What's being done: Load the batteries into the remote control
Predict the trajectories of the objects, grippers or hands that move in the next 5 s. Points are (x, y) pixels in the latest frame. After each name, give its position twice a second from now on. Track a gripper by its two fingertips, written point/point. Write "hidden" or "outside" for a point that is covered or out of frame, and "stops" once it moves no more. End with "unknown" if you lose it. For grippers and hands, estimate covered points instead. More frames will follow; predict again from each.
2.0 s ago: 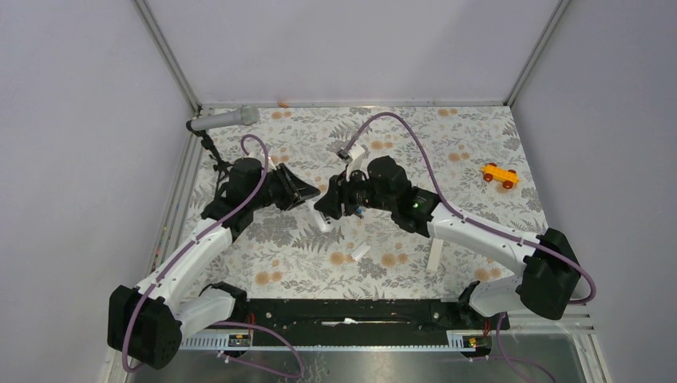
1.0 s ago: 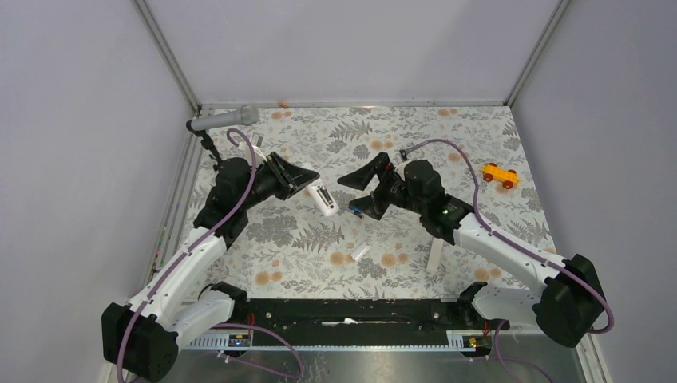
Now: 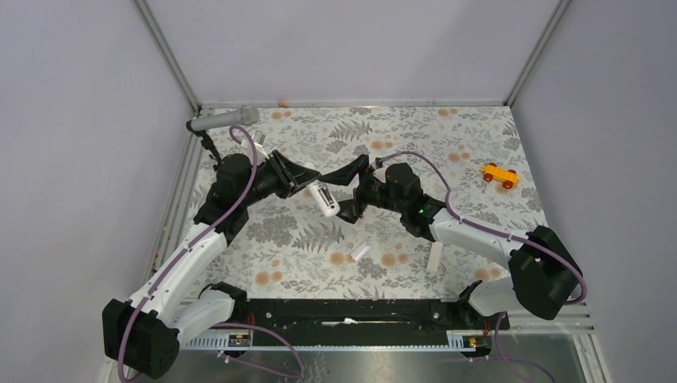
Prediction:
white remote control: (323, 197) (323, 196) (323, 195) (323, 192) (316, 191) (306, 189) (297, 188) (294, 187) (295, 187) (292, 189) (290, 197)
black battery: (358, 214) (358, 214) (358, 214) (358, 214) hidden hidden hidden hidden hidden (353, 234) (353, 234)
robot's left gripper: (317, 176)/(319, 173) (318, 175)/(320, 172) (317, 173)/(319, 170) (316, 173)/(318, 169) (311, 168)/(313, 164) (292, 168)/(294, 165) (289, 169)/(292, 167) (293, 171)/(296, 170) (293, 170)/(295, 169) (290, 173)/(292, 172) (286, 180)/(289, 179)
robot's right gripper: (319, 179)/(324, 205) (320, 183)/(323, 203) (321, 183)/(322, 199) (321, 183)/(322, 196) (320, 177)/(324, 198) (339, 169)/(356, 173) (358, 209)/(371, 204) (353, 218)/(364, 213) (354, 219)/(357, 217) (353, 233)/(354, 233) (348, 226)/(356, 226)

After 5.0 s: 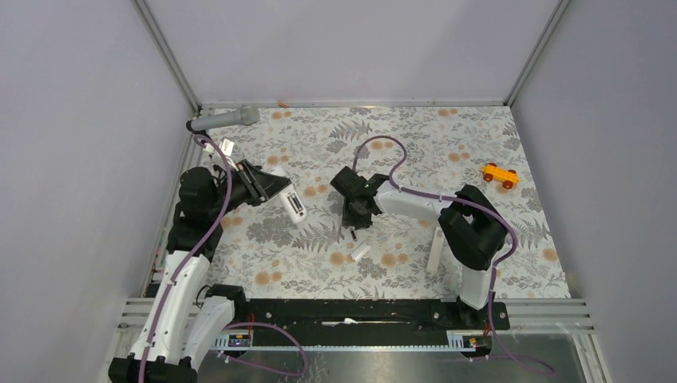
white remote control: (290, 197) (287, 199) (285, 199) (282, 198) (264, 201) (254, 205) (222, 209) (214, 208) (216, 207) (222, 208) (227, 208)
black battery: (353, 234) (353, 234) (350, 234) (341, 236) (328, 237) (307, 240) (289, 242) hidden hidden hidden hidden
robot's left gripper: (286, 180)/(289, 179) (284, 182)/(287, 181) (283, 181)/(286, 180) (278, 181)/(281, 180) (259, 184)/(263, 181) (243, 188)/(247, 185) (206, 194)/(211, 190) (193, 193)/(197, 189) (197, 192)/(202, 188) (209, 191)/(214, 187) (214, 192)/(219, 188)
robot's right gripper: (348, 226)/(356, 227) (366, 222)/(370, 222) (364, 233)/(364, 233) (348, 238)/(348, 238) (324, 226)/(337, 224) (326, 237)/(338, 235) (284, 238)/(300, 232) (279, 248)/(290, 240) (303, 239)/(303, 239) (357, 228)/(357, 228) (339, 232)/(339, 232)

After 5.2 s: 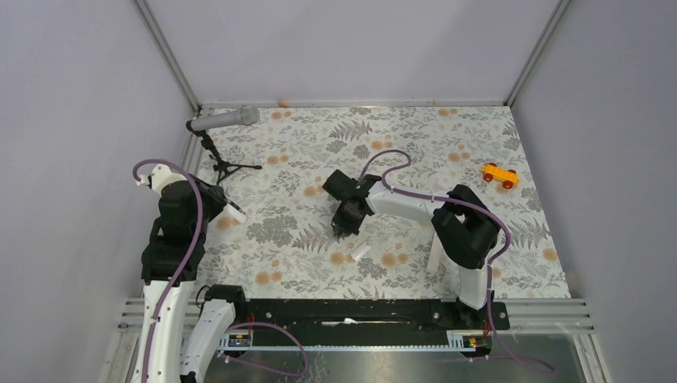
white remote control: (228, 208) (229, 208) (230, 207) (229, 205) (228, 204) (228, 204) (231, 203) (240, 202) (251, 202) (275, 207) (307, 216)
robot's left gripper: (214, 192)/(219, 188) (215, 192)/(220, 188) (215, 191)/(220, 187) (215, 188)/(220, 183) (214, 186)/(219, 182) (214, 186)/(219, 182) (217, 186)/(222, 182) (220, 185)/(225, 181) (225, 184)/(230, 180) (271, 191)/(275, 190) (312, 199)/(316, 198)
robot's right gripper: (338, 234)/(338, 234) (328, 228)/(338, 234) (341, 237)/(346, 226) (346, 243)/(345, 231) (342, 240)/(339, 227) (335, 238)/(335, 236) (335, 243)/(336, 242) (335, 244)/(337, 239) (339, 236)/(339, 236) (347, 218)/(347, 218) (338, 215)/(338, 215)

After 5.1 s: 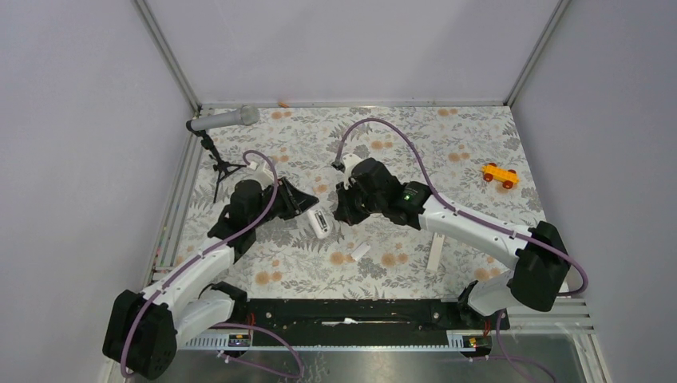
white remote control: (316, 218) (321, 218) (325, 216) (328, 214) (329, 214) (328, 206) (323, 187) (312, 174) (294, 180) (279, 193) (264, 206)
black battery: hidden hidden hidden (335, 215) (335, 215) (334, 209) (322, 199) (310, 206) (307, 244) (305, 230) (302, 216)
robot's left gripper: (313, 200)/(317, 198) (323, 193)/(326, 191) (327, 194)/(330, 192) (327, 192)/(329, 190) (328, 192)/(330, 189) (325, 189)/(326, 186) (320, 171)/(318, 167) (314, 158)/(312, 154) (279, 169)/(281, 166) (249, 197)/(252, 193) (241, 203)/(245, 199)
robot's right gripper: (337, 215)/(337, 215) (331, 219)/(331, 219) (332, 214)/(332, 214) (329, 210)/(333, 209) (325, 203)/(332, 201) (331, 198)/(352, 193) (335, 188)/(352, 189) (326, 181)/(341, 185) (336, 205)/(354, 204) (323, 243)/(336, 232) (313, 229)/(323, 217)

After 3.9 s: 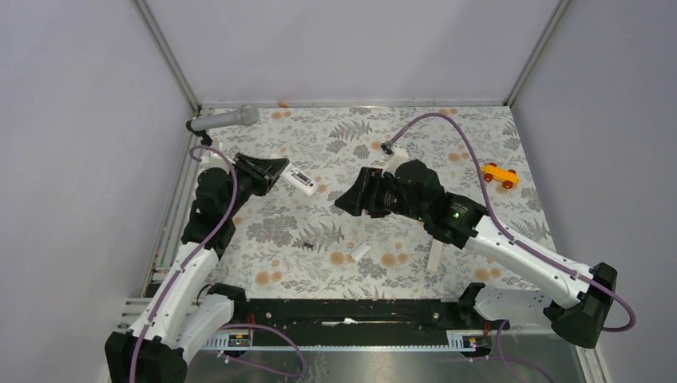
white remote control: (296, 178) (281, 191) (266, 204) (252, 217) (258, 216) (266, 217) (288, 216) (307, 214) (312, 216) stops
black battery: (308, 245) (305, 231) (302, 218) (299, 204) (303, 203) (307, 198) (313, 202) (318, 215) stops
robot's left gripper: (285, 164)/(287, 160) (251, 196)/(255, 192) (242, 203)/(246, 199) (241, 203)/(244, 199) (242, 201)/(246, 197) (259, 201)/(262, 198) (292, 199)/(295, 197) (306, 194)/(309, 193) stops
robot's right gripper: (336, 201)/(353, 201) (327, 245)/(341, 235) (313, 231)/(322, 220) (318, 220)/(321, 216) (323, 219)/(323, 219) (327, 217)/(327, 217) (321, 211)/(321, 211) (321, 219)/(321, 219) stops

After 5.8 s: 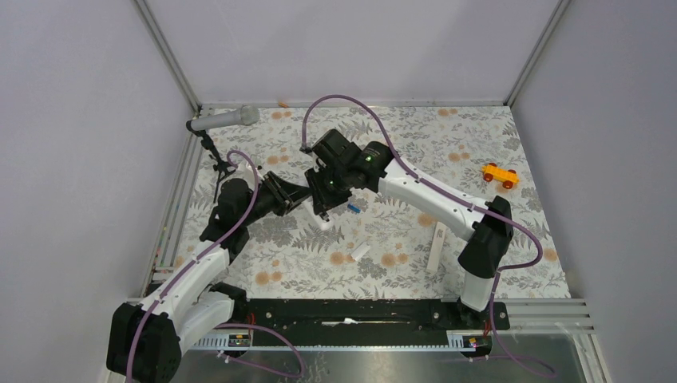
white remote control: (317, 213) (317, 204) (316, 195) (311, 176) (307, 167) (306, 165) (294, 171) (267, 187) (237, 210) (226, 218) (226, 219)
black battery: (324, 216) (324, 208) (324, 199) (318, 179) (315, 171) (299, 185) (288, 223) (285, 244) hidden hidden hidden
robot's left gripper: (311, 192)/(313, 190) (312, 192)/(314, 189) (311, 178)/(311, 175) (305, 159)/(304, 155) (301, 152)/(299, 148) (302, 151)/(299, 148) (296, 155)/(295, 151) (249, 182)/(252, 178) (215, 200)/(219, 195) (209, 204)/(213, 199) (209, 204)/(213, 199)
robot's right gripper: (316, 212)/(322, 209) (310, 203)/(324, 196) (327, 183)/(354, 181) (326, 182)/(343, 191) (325, 173)/(335, 185) (320, 175)/(330, 187) (319, 179)/(333, 190) (317, 226)/(337, 221) (285, 242)/(295, 227) (287, 250)/(290, 240) (288, 244)/(288, 242)

